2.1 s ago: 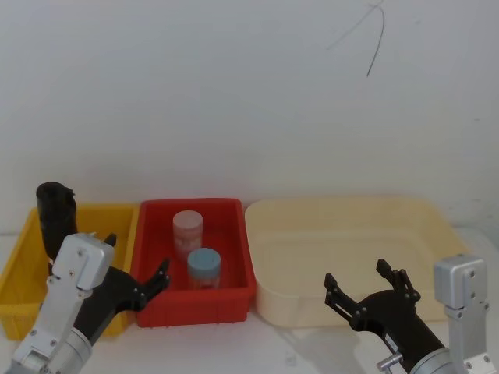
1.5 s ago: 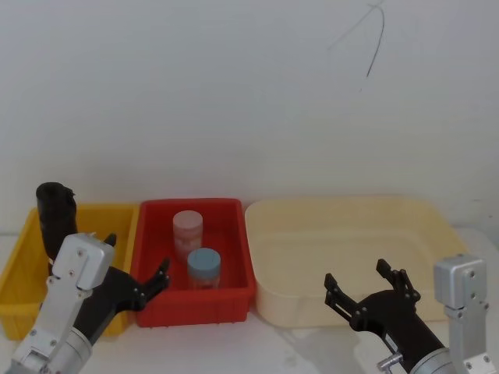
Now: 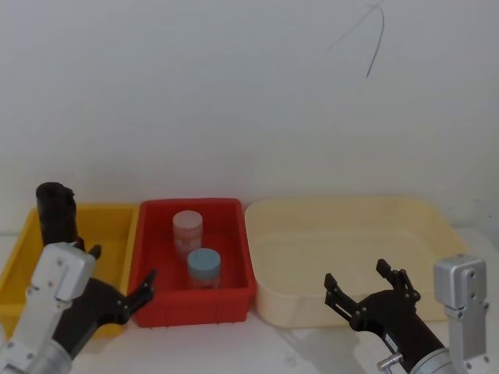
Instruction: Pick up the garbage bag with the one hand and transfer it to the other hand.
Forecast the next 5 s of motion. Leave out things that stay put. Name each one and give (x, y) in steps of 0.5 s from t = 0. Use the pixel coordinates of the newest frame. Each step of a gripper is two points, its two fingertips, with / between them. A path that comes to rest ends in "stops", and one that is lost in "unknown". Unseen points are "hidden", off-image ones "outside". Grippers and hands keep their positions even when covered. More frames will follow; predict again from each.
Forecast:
black garbage bag roll: (64, 256) (64, 256) (64, 256) (64, 256) (64, 256) (64, 256) (64, 256) (64, 256) (84, 231) (109, 201) (135, 171)
robot's left gripper: (105, 246)/(156, 271) (65, 267)/(118, 290) (37, 261)/(91, 280) (20, 238)/(74, 257) (21, 222)/(74, 242) (26, 221)/(77, 239) (42, 220)/(91, 239) (59, 221)/(92, 235) (68, 220)/(89, 229) (86, 176)/(104, 185) (132, 127)/(150, 139)
robot's right gripper: (327, 275)/(377, 260) (327, 275)/(377, 260) (327, 275)/(377, 260) (327, 275)/(377, 260) (327, 275)/(377, 260) (327, 275)/(377, 260) (327, 275)/(377, 260) (327, 275)/(377, 260) (327, 275)/(377, 260) (327, 275)/(377, 260) (316, 278)/(363, 257)

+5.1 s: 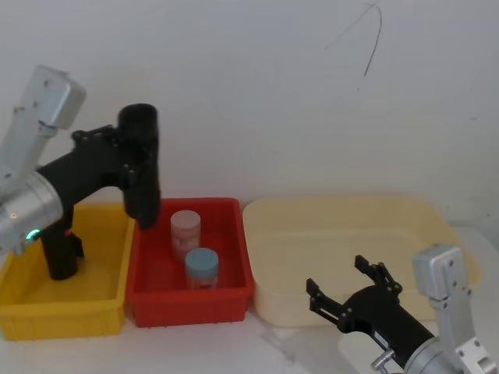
black garbage bag roll: (140, 165) (189, 185) (232, 207) (256, 229) (263, 244) (260, 254) (257, 256) (256, 256) (261, 256) stops
robot's left gripper: (142, 128)/(159, 140) (199, 144)/(212, 158) (240, 168)/(251, 184) (269, 192)/(277, 209) (279, 208)/(286, 226) (280, 215)/(286, 233) (280, 216)/(287, 235) (282, 218)/(288, 238) (287, 219)/(291, 240) stops
robot's right gripper: (311, 281)/(357, 257) (285, 279)/(326, 245) (262, 268)/(301, 235) (242, 269)/(279, 237) (228, 276)/(264, 242) (226, 277)/(252, 250) (225, 277)/(248, 253) (226, 276)/(246, 254) (225, 276)/(246, 255) (224, 277)/(247, 252) (220, 282)/(253, 247)

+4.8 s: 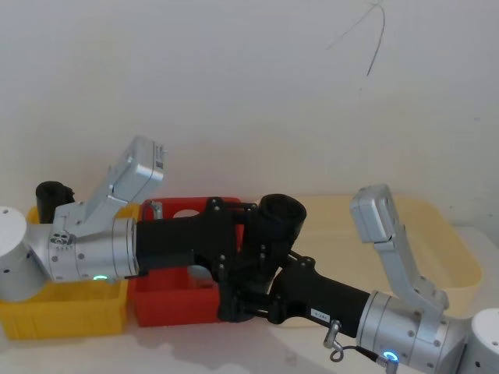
black garbage bag roll: (262, 257) (261, 256) (261, 255) (268, 246) (281, 228) (294, 210) (302, 224) (307, 259) stops
robot's left gripper: (286, 220)/(290, 242) (286, 220)/(290, 243) (286, 218)/(291, 245) (275, 203)/(286, 256) (227, 181)/(247, 234) (161, 175)/(186, 221) (125, 182)/(152, 223) (113, 185)/(141, 224) (109, 186)/(138, 224) stops
robot's right gripper: (220, 281)/(252, 248) (224, 275)/(247, 251) (228, 272)/(245, 254) (233, 269)/(251, 251) (244, 265)/(261, 248) (265, 236)/(284, 223) (289, 196)/(314, 183) (312, 179)/(354, 161) (302, 192)/(344, 170) (247, 241)/(284, 211) (192, 272)/(228, 237)

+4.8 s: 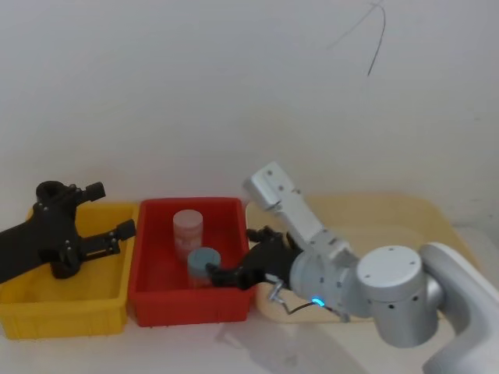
toothpick jar with blue lid: (204, 272) (204, 272) (204, 272) (205, 271) (206, 270) (207, 270) (218, 246) (239, 218) (310, 196) (343, 244) (350, 242)
robot's right gripper: (210, 264)/(246, 231) (174, 267)/(211, 233) (165, 252)/(205, 223) (180, 255)/(219, 230) (187, 266)/(226, 242) (189, 268)/(219, 250) (186, 255)/(213, 241) (221, 206)/(250, 196) (294, 183)/(323, 176) (315, 179)/(361, 165) (293, 207)/(340, 185)

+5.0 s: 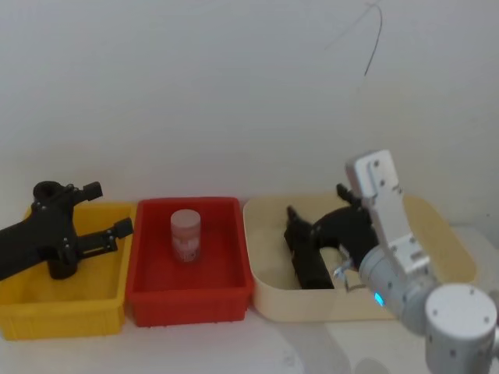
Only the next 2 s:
robot's left gripper: (108, 186)/(137, 223) (113, 186)/(141, 220) (116, 187)/(143, 219) (116, 187)/(143, 219) (141, 171)/(165, 199)
robot's right gripper: (293, 207)/(340, 185) (256, 257)/(302, 227) (243, 276)/(289, 242) (239, 282)/(285, 247) (238, 283)/(284, 248)

